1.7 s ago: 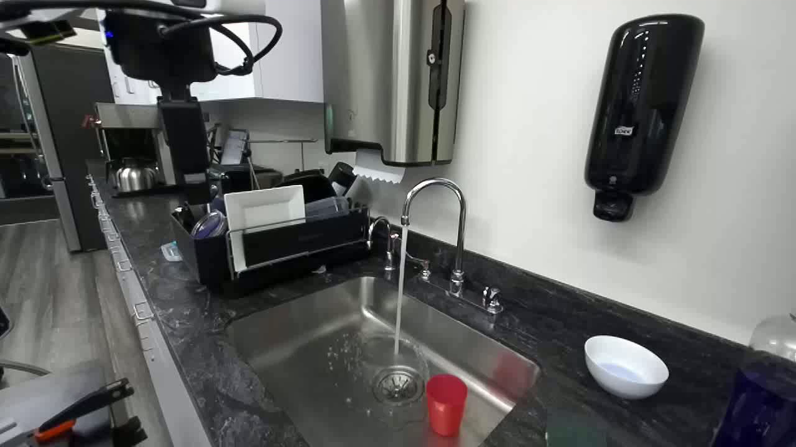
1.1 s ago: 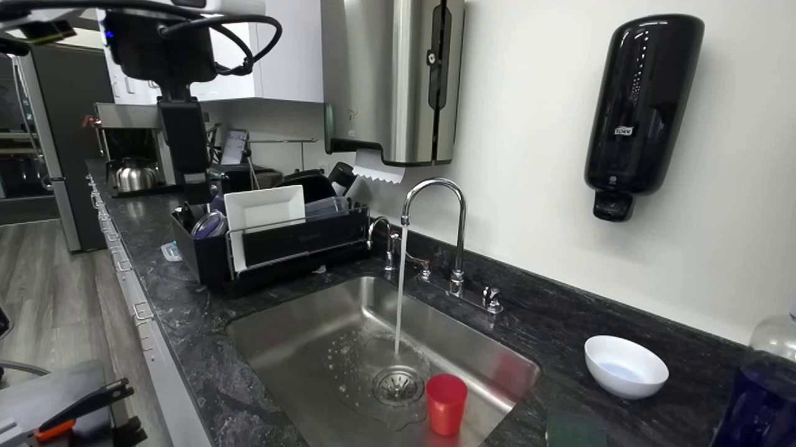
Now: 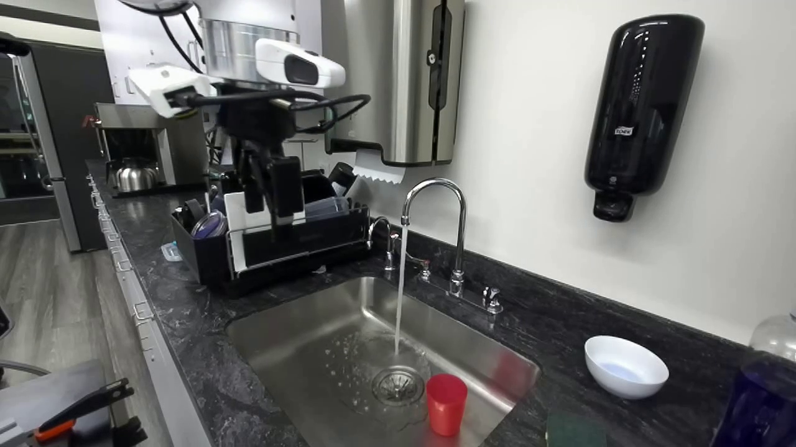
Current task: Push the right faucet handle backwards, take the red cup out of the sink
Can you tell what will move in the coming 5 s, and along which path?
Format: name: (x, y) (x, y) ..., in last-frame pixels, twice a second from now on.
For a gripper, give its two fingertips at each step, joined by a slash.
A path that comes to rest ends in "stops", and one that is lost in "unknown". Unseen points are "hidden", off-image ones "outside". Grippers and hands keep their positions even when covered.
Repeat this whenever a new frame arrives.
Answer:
gripper: (285, 238)/(257, 212) (359, 259)/(317, 232) (410, 271)/(361, 247) (424, 264)/(375, 242) (424, 264)/(375, 242) (424, 267)/(375, 245) (442, 277)/(392, 260) (458, 290)/(409, 273) (466, 289)/(420, 272) stops

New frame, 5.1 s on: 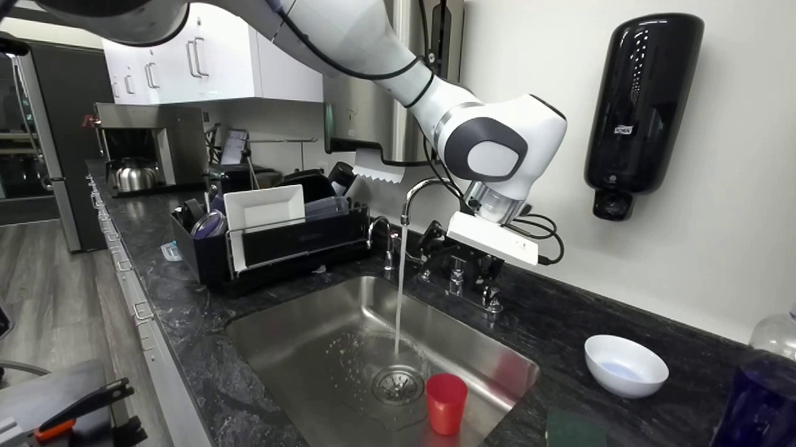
gripper: (467, 290)/(426, 274) (477, 291)/(435, 278) (481, 293)/(439, 282) (488, 297)/(445, 290) (496, 300)/(452, 295) (500, 301)/(456, 297) (505, 300)/(460, 298) (507, 300)/(462, 299) (510, 298)/(466, 296) (514, 280)/(466, 276) (493, 281)/(444, 273)

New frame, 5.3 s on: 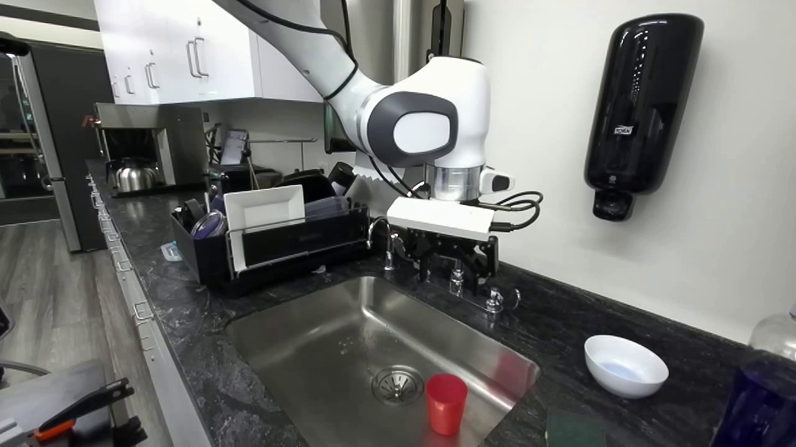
gripper: (475, 292)/(427, 282) (459, 311)/(413, 297) (453, 313)/(408, 300) (453, 314)/(408, 300) (443, 332)/(399, 316) (436, 344)/(393, 328) (431, 358)/(390, 341) (432, 371)/(390, 353) (435, 379)/(393, 364) (441, 381)/(398, 371) (444, 387)/(401, 377)

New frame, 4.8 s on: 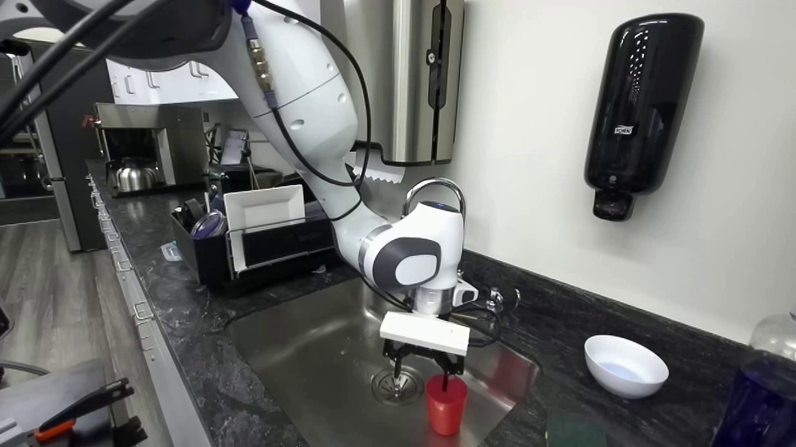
red plastic cup: (445, 404) (445, 404) (445, 404) (446, 404) (451, 398) (459, 381) (461, 365) (466, 356) (479, 355) (497, 366) (503, 385)
gripper: (443, 385)/(399, 376) (445, 388)/(401, 379) (444, 393)/(403, 385) (434, 395)/(416, 392) (431, 392)/(429, 392) (442, 371)/(440, 370) (443, 354)/(440, 354) (449, 344)/(447, 344) (461, 339)/(459, 339) (478, 349)/(475, 348) (483, 364)/(481, 362)

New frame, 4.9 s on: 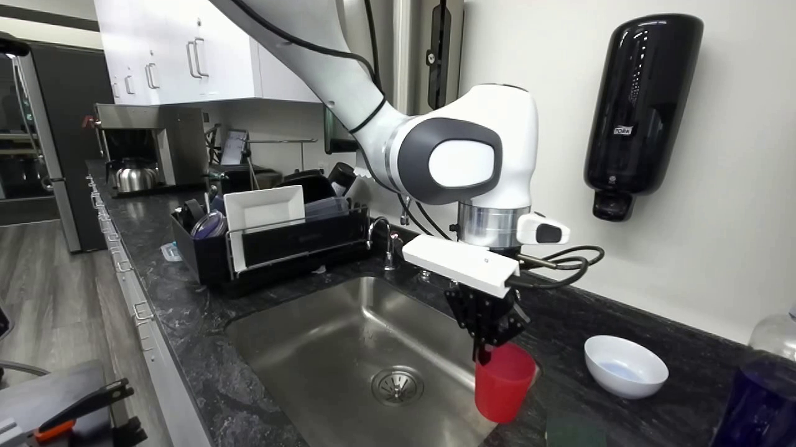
red plastic cup: (504, 381) (496, 411) (511, 426) (529, 439) hidden hidden hidden hidden hidden hidden hidden
gripper: (484, 362)/(481, 360) (477, 386)/(475, 384) (485, 422)/(482, 419) (504, 438)/(501, 435) outside outside outside outside outside/(525, 410) (578, 416)/(514, 361) (531, 340)/(478, 307)

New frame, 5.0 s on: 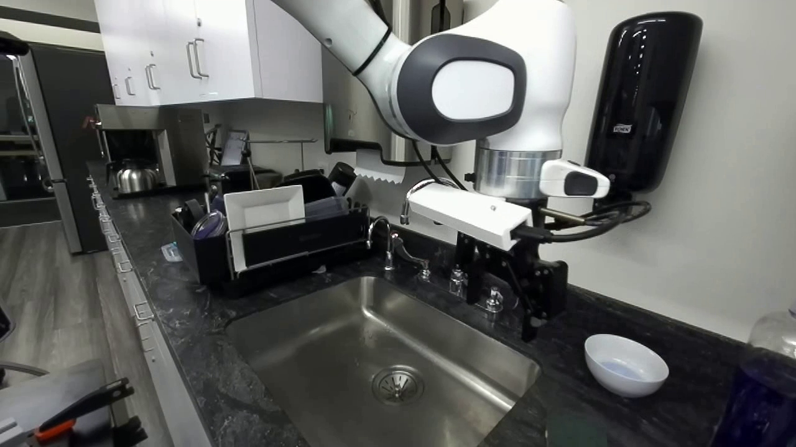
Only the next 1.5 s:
gripper: (531, 340)/(478, 307) (493, 321)/(445, 296) (463, 318)/(417, 297) (430, 327)/(385, 304)

